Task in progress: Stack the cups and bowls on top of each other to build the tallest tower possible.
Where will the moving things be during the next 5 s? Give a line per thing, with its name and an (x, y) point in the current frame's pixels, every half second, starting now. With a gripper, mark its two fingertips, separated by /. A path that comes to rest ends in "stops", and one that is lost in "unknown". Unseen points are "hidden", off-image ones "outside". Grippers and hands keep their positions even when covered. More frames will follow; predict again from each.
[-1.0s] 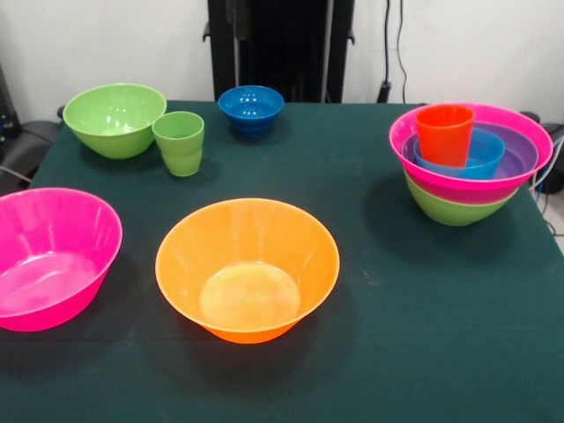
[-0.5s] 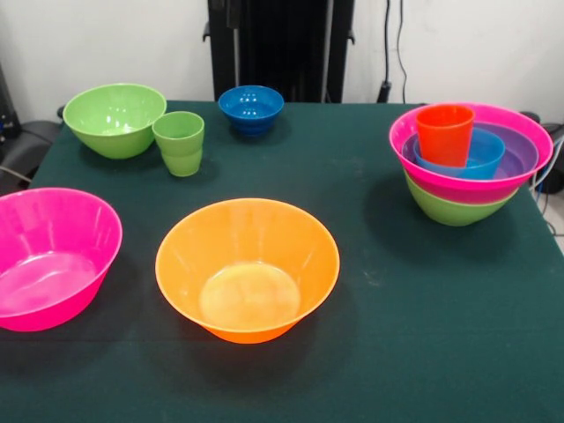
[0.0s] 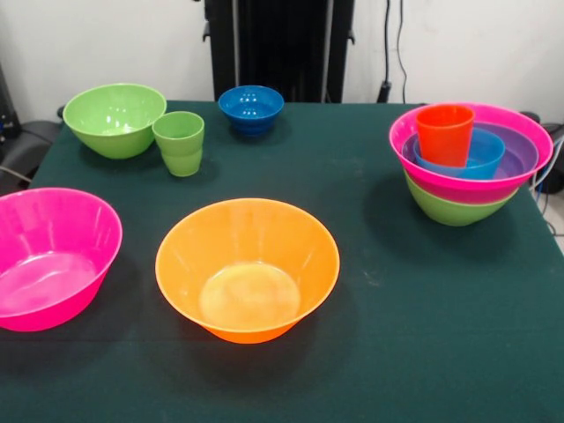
small dark blue bowl: (251, 109) (251, 109) (251, 109) (251, 109) (251, 109) (251, 109) (251, 109) (251, 109) (250, 104) (248, 100) (244, 100)
gripper: (211, 19)/(201, 3) (174, 42)/(165, 28) (179, 88)/(168, 73) (208, 103)/(197, 89) (236, 91)/(223, 77) (247, 86)/(233, 72) (253, 102)/(239, 89) (258, 115)/(245, 102) (262, 121)/(248, 108) (263, 126)/(250, 113) (266, 126)/(253, 114)

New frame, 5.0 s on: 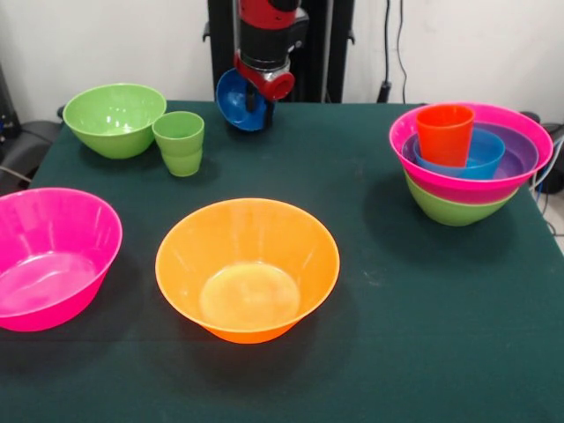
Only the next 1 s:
small dark blue bowl: (244, 100) (241, 104) (233, 108)

